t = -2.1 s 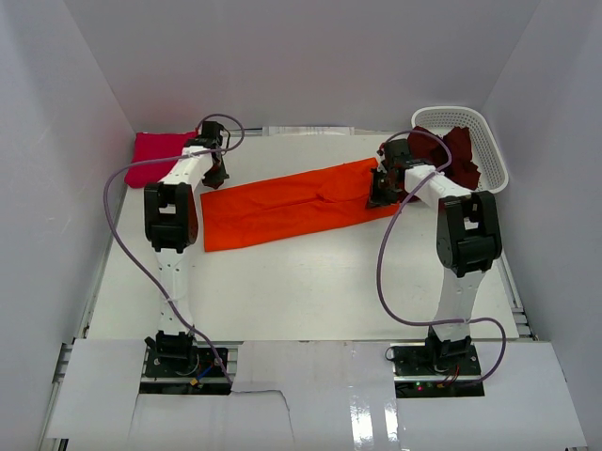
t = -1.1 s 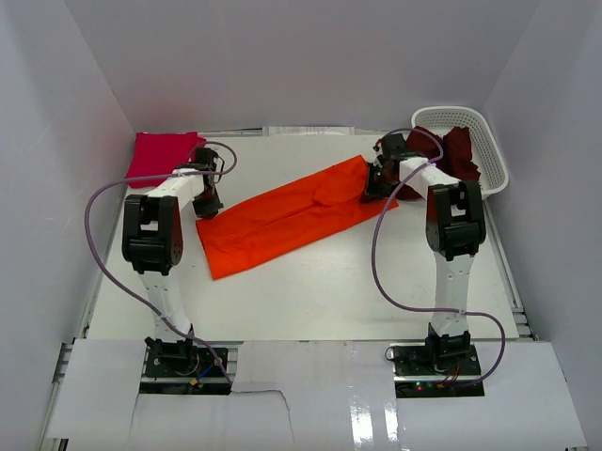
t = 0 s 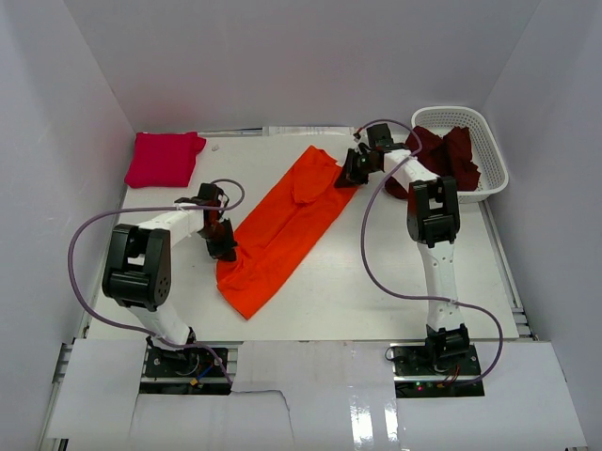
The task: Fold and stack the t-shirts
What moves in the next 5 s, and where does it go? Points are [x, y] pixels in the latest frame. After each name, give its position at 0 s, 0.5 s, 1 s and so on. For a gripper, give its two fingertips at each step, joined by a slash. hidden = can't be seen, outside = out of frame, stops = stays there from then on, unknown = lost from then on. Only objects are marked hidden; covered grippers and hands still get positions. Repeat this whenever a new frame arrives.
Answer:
orange t-shirt: [288, 231] [293, 247] [299, 251] [302, 252] [302, 252] [302, 252] [302, 252] [300, 241] [300, 227] [301, 224] [302, 222]
robot's left gripper: [237, 262]/[237, 262] [264, 296]/[264, 296] [275, 329]/[275, 329] [269, 294]/[269, 294] [269, 220]/[269, 220] [283, 230]/[283, 230] [281, 243]/[281, 243] [290, 227]/[290, 227] [285, 214]/[285, 214] stops
robot's right gripper: [335, 186]/[335, 186] [315, 188]/[315, 188] [308, 183]/[308, 183] [305, 180]/[305, 180] [315, 172]/[316, 172] [326, 245]/[326, 245] [324, 253]/[324, 253] [320, 244]/[320, 244] [323, 231]/[323, 231] [325, 226]/[325, 226] [327, 224]/[327, 224]

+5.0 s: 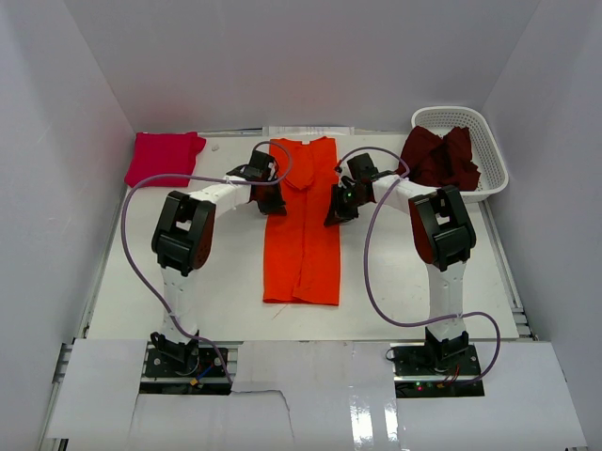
robot's left gripper: [285, 214]/[285, 214] [282, 215]/[282, 215] [260, 213]/[266, 211] [262, 295]/[274, 290] [263, 298]/[276, 292] [264, 294]/[277, 288] [267, 294]/[280, 288] [270, 293]/[280, 288] [270, 295]/[283, 289] [279, 293]/[279, 293] [280, 290]/[280, 290]
robot's right gripper: [327, 224]/[327, 224] [325, 219]/[331, 220] [338, 239]/[349, 238] [351, 305]/[365, 307] [343, 297]/[353, 299] [344, 292]/[349, 293] [347, 293]/[347, 293] [347, 293]/[347, 293] [346, 293]/[346, 293] [346, 293]/[346, 293] [347, 286]/[347, 286]

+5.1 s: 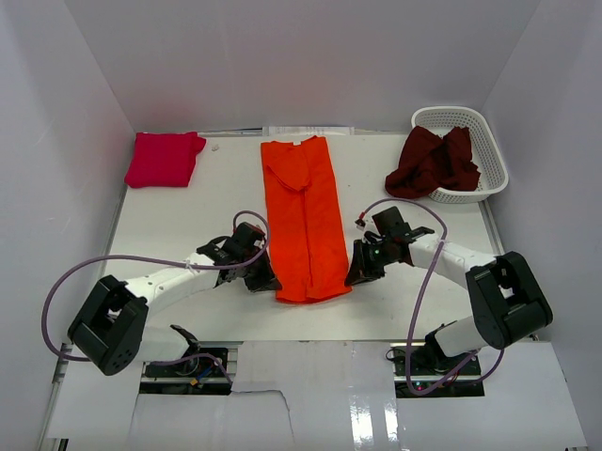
orange t-shirt: [305, 221] [303, 213] [302, 201] [302, 202] [303, 206] [305, 214] [302, 205] [300, 196] [298, 191] [297, 188] [295, 185]
robot's left gripper: [281, 287]/[281, 287] [277, 278]/[277, 278] [275, 244]/[275, 244] [286, 251]/[286, 251] [277, 267]/[277, 267] [277, 280]/[277, 280] [274, 264]/[274, 264] [268, 232]/[268, 232] [264, 215]/[264, 215] [266, 198]/[266, 198] [266, 188]/[266, 188]
robot's right gripper: [346, 283]/[346, 283] [340, 262]/[340, 262] [336, 238]/[336, 238] [337, 236]/[337, 236] [344, 252]/[344, 252] [348, 268]/[348, 268] [343, 250]/[343, 250] [340, 229]/[340, 229] [333, 209]/[333, 209] [329, 199]/[329, 199] [329, 191]/[329, 191]

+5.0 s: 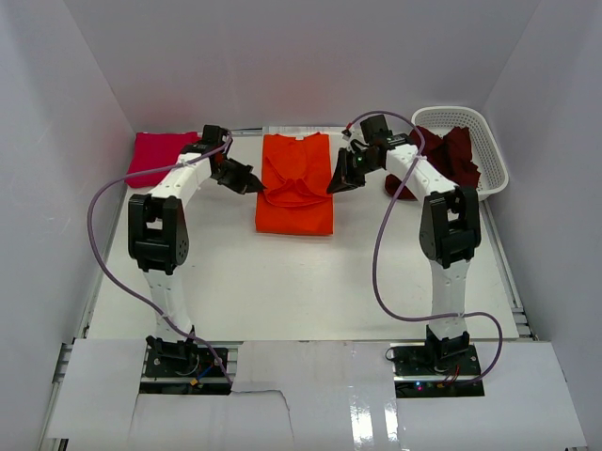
robot's left gripper: [266, 189]/[266, 189] [268, 188]/[268, 188] [269, 186]/[269, 186] [268, 187]/[270, 184] [255, 183]/[263, 158] [241, 178]/[255, 155] [229, 200]/[245, 187] [262, 209]/[262, 209] [282, 216]/[282, 216] [282, 215]/[282, 215] [280, 223]/[280, 223]
robot's right gripper: [328, 192]/[328, 192] [328, 188]/[328, 188] [327, 186]/[327, 186] [322, 182]/[329, 186] [324, 178]/[331, 182] [327, 172]/[333, 176] [333, 187]/[340, 189] [321, 196]/[321, 196] [299, 205]/[299, 205] [288, 209]/[288, 209] [288, 207]/[288, 207]

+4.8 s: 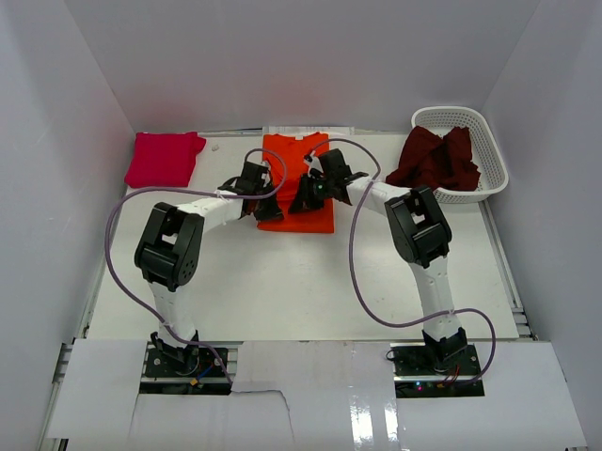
robot's left gripper: [282, 216]/[282, 216] [279, 225]/[279, 225] [280, 225]/[280, 225] [280, 226]/[280, 226] [280, 227]/[280, 227] [259, 210]/[281, 200] [253, 231]/[272, 216] [253, 237]/[271, 221] [252, 246]/[269, 230] [255, 241]/[270, 226] [258, 235]/[265, 226]
robot's right gripper: [289, 211]/[289, 211] [288, 206]/[288, 206] [285, 187]/[285, 187] [290, 173]/[290, 173] [303, 196]/[303, 196] [325, 233]/[339, 239] [323, 234]/[334, 242] [324, 230]/[332, 237] [328, 231]/[328, 231] stops

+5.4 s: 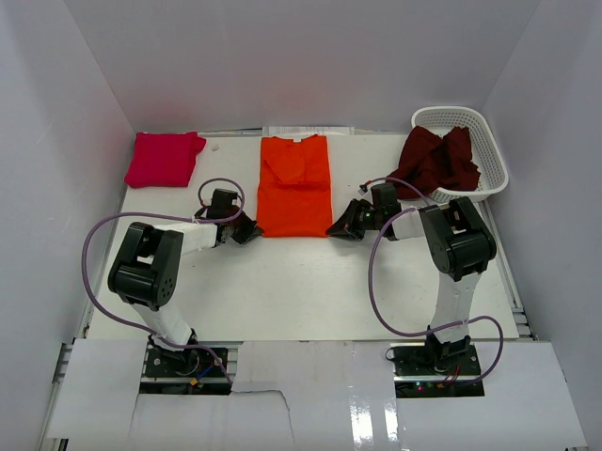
orange t-shirt: [295, 188] [294, 202] [299, 236] [302, 245] [305, 248] [306, 239] [305, 230] [304, 220] [305, 208] [305, 198] [305, 190]
robot's left gripper: [262, 231]/[262, 231] [260, 248]/[260, 248] [259, 291]/[259, 291] [259, 294]/[259, 294] [260, 287]/[260, 287] [263, 266]/[263, 266] [267, 238]/[267, 238] [264, 209]/[264, 209] [270, 190]/[270, 190] [271, 174]/[271, 174] [277, 161]/[277, 161]
robot's right gripper: [327, 231]/[327, 231] [333, 244]/[333, 244] [344, 290]/[344, 290] [348, 302]/[348, 302] [348, 299]/[348, 299] [346, 274]/[346, 274] [345, 246]/[345, 246] [342, 225]/[342, 225] [340, 205]/[340, 205] [340, 185]/[340, 185] [341, 169]/[341, 170]

